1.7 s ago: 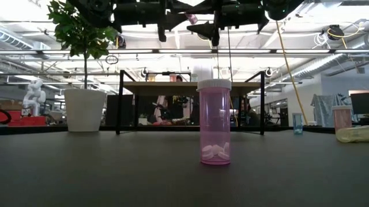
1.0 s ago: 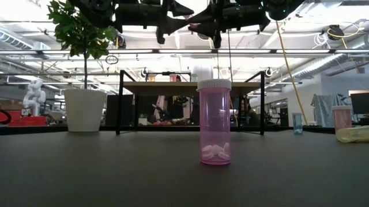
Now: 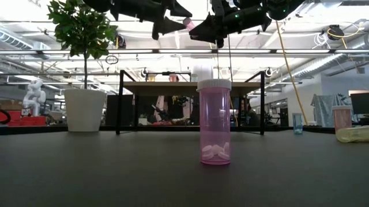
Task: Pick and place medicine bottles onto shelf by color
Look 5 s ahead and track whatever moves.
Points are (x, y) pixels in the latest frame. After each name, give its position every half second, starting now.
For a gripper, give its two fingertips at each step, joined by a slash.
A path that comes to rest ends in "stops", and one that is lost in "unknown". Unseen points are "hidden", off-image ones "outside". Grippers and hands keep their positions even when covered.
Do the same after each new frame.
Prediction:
small pink pill bottle: (192, 27) (192, 27) (192, 27) (193, 20) (209, 32) (210, 46) (212, 60) (213, 74) (212, 72) (210, 66) (210, 55)
left gripper: (186, 27)/(193, 16) (187, 26)/(192, 16) (188, 25)/(191, 17) (187, 19)/(190, 11) (204, 29)/(208, 23) (207, 43)/(210, 38) (210, 56)/(213, 53) (213, 69)/(215, 67) (212, 66)/(215, 64) (209, 60)/(211, 58) (209, 49)/(212, 46)
right gripper: (190, 37)/(189, 32) (191, 38)/(189, 32) (191, 39)/(189, 33) (223, 36)/(218, 32) (239, 39)/(234, 36) (245, 43)/(238, 40) (251, 48)/(243, 44) (257, 52)/(247, 48) (242, 48)/(235, 43) (226, 50)/(222, 44) (220, 48)/(217, 41)

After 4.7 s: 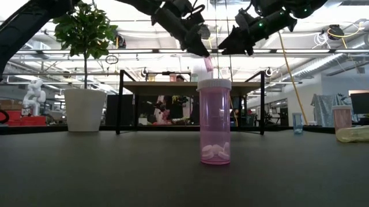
small pink pill bottle: (208, 63) (211, 50) (214, 36) (217, 26) (219, 20) hidden hidden hidden hidden hidden hidden
left gripper: (207, 57)/(210, 55) (210, 44)/(214, 40) (213, 31)/(217, 25) (215, 21)/(220, 13) (217, 14)/(223, 5) outside outside outside outside outside outside
right gripper: (221, 53)/(218, 48) (220, 45)/(216, 37) (218, 36)/(214, 27) (215, 30)/(212, 21) (211, 28)/(212, 20) outside outside outside outside outside outside

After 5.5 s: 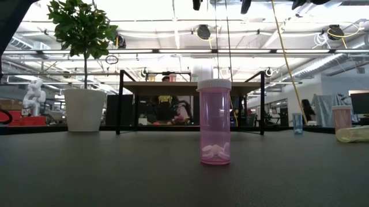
small pink pill bottle: hidden hidden hidden hidden hidden hidden hidden hidden hidden (246, 120) (265, 131)

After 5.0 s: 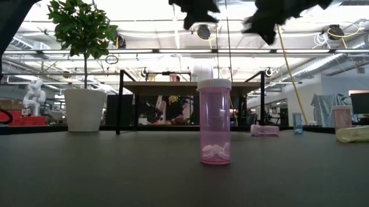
small pink pill bottle: (265, 131) (265, 131) (261, 124) (256, 115) (249, 94) hidden hidden hidden hidden hidden hidden
left gripper: (219, 21)/(220, 12) (199, 20)/(204, 11) (192, 17)/(198, 8) (187, 12)/(193, 4) (185, 7)/(189, 0) outside outside outside outside outside outside
right gripper: (241, 32)/(243, 22) (264, 93)/(262, 88) (265, 109)/(263, 105) (261, 115)/(260, 110) (255, 100)/(254, 95) outside outside outside outside (225, 0)/(227, 0) (223, 1)/(225, 0)

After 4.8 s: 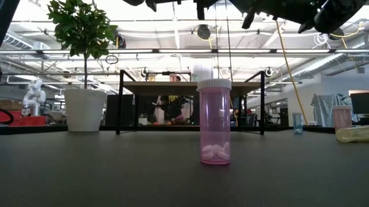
small pink pill bottle: hidden (224, 1) (221, 12) (219, 19) (217, 22) (217, 22) (217, 22) (215, 45) (213, 68) (215, 79) (216, 82)
left gripper: outside (225, 0)/(227, 0) (228, 8)/(228, 6) (228, 16)/(226, 14) (227, 20)/(225, 18) (227, 20)/(225, 18) (227, 19)/(225, 17) (195, 20)/(201, 16) (164, 21)/(176, 16) (159, 31)/(170, 25) (158, 32)/(169, 26)
right gripper: (224, 0)/(226, 0) (221, 2)/(225, 0) (242, 11)/(245, 10) (225, 13)/(221, 3) (221, 16)/(216, 6) (216, 15)/(216, 12) (216, 14)/(216, 11) (216, 39)/(213, 36) (215, 63)/(211, 60) (216, 75)/(212, 72) (217, 78)/(212, 75)

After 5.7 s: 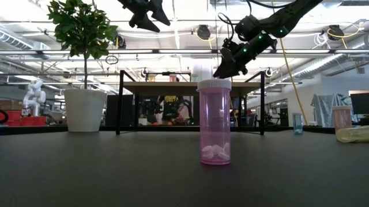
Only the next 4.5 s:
left gripper: (160, 32)/(170, 25) (134, 31)/(145, 19) (114, 31)/(125, 15) outside outside outside outside outside outside outside
right gripper: (219, 79)/(213, 76) (220, 48)/(217, 43) (221, 23)/(220, 16) outside outside outside outside outside outside outside

